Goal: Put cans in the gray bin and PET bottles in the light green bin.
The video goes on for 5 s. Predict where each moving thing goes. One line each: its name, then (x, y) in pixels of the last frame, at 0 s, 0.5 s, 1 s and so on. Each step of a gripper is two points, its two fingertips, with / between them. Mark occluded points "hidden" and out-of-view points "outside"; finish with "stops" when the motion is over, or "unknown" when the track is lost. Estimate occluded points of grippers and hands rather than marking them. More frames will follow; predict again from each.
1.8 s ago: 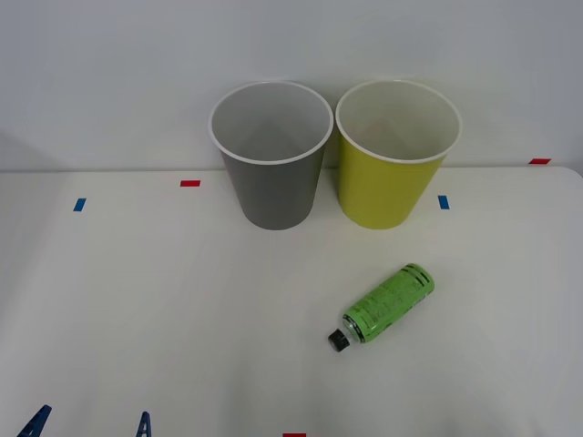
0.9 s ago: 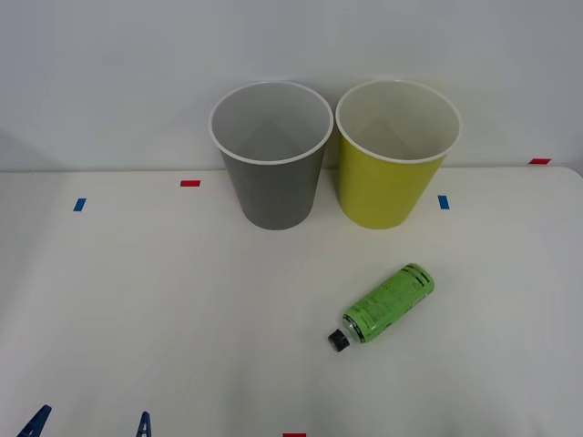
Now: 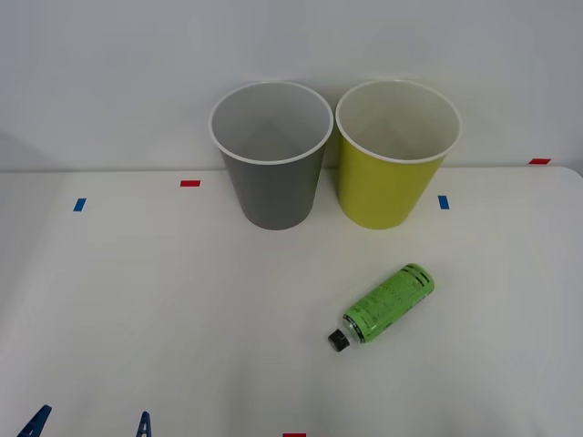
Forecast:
robot's right gripper: outside outside outside outside (483, 396)/(553, 410) (469, 335)/(524, 362) (463, 318)/(509, 357) (434, 284)/(469, 334) (414, 270)/(443, 327) (409, 264)/(445, 318) (392, 267)/(428, 320)

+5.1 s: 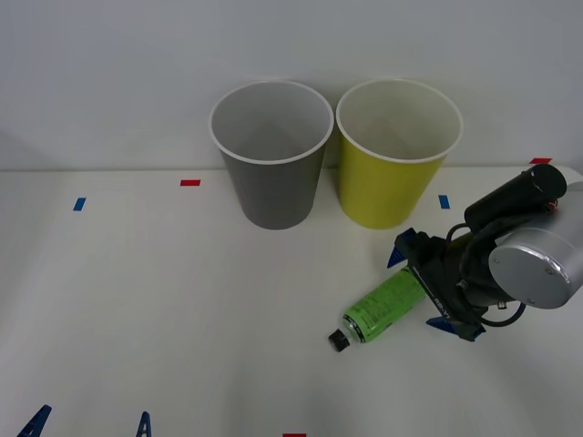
green-labelled PET bottle: (384, 306) (384, 306) (384, 306) (385, 307) (388, 308) (391, 304) (399, 291) (425, 271) (450, 241) (459, 186) (468, 131)
robot's right gripper: (391, 266)/(427, 317) (395, 267)/(434, 315) (385, 270)/(425, 315) (381, 276)/(419, 314) (398, 290)/(406, 298) (390, 280)/(397, 286) (396, 262)/(404, 265) (416, 236)/(424, 237) (439, 207)/(448, 206) (454, 173)/(464, 172) (459, 86)/(470, 85)

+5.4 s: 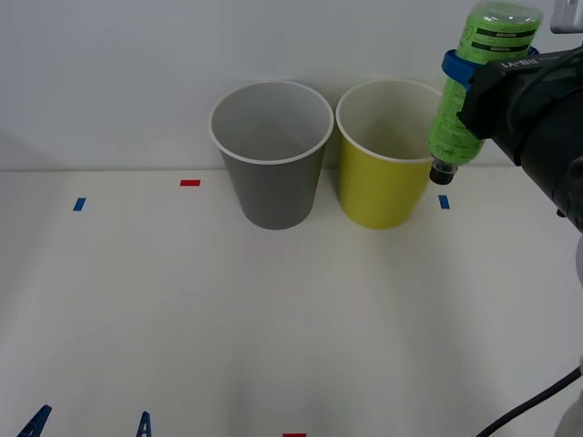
green-labelled PET bottle: (475, 87) (456, 42) (432, 28) (423, 25) (397, 112) (378, 147) (373, 153) (374, 156) (378, 161) stops
robot's right gripper: (467, 44)/(481, 42) outside outside outside outside outside (429, 34)/(501, 25) (455, 106)/(528, 98) (473, 174)/(548, 165) (509, 239)/outside (566, 315)/outside

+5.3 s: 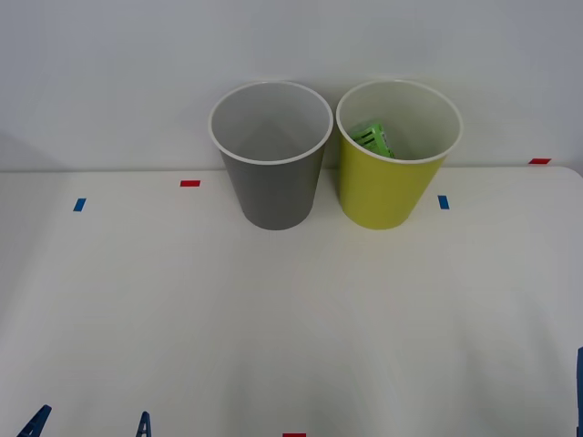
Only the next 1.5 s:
robot's right gripper: outside outside (576, 406)/outside (571, 412)/outside

